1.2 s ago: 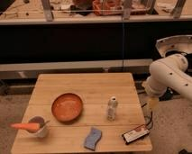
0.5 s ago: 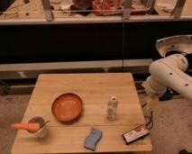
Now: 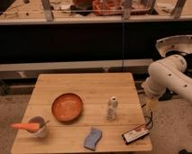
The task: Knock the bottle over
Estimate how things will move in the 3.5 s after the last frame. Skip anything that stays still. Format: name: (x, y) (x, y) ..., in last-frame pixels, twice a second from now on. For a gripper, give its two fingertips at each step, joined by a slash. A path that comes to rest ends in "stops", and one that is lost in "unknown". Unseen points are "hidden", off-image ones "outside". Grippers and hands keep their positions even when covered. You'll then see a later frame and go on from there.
clear plastic bottle: (112, 109) (112, 109) (112, 109) (112, 109) (112, 109) (112, 109) (109, 110) (105, 111)
robot's right gripper: (147, 112)/(141, 90) (139, 114)/(133, 92) (133, 114)/(126, 93) (127, 114)/(121, 93) (123, 114)/(116, 93) (121, 114)/(114, 95) (119, 112)/(114, 100) (113, 109)/(112, 107)

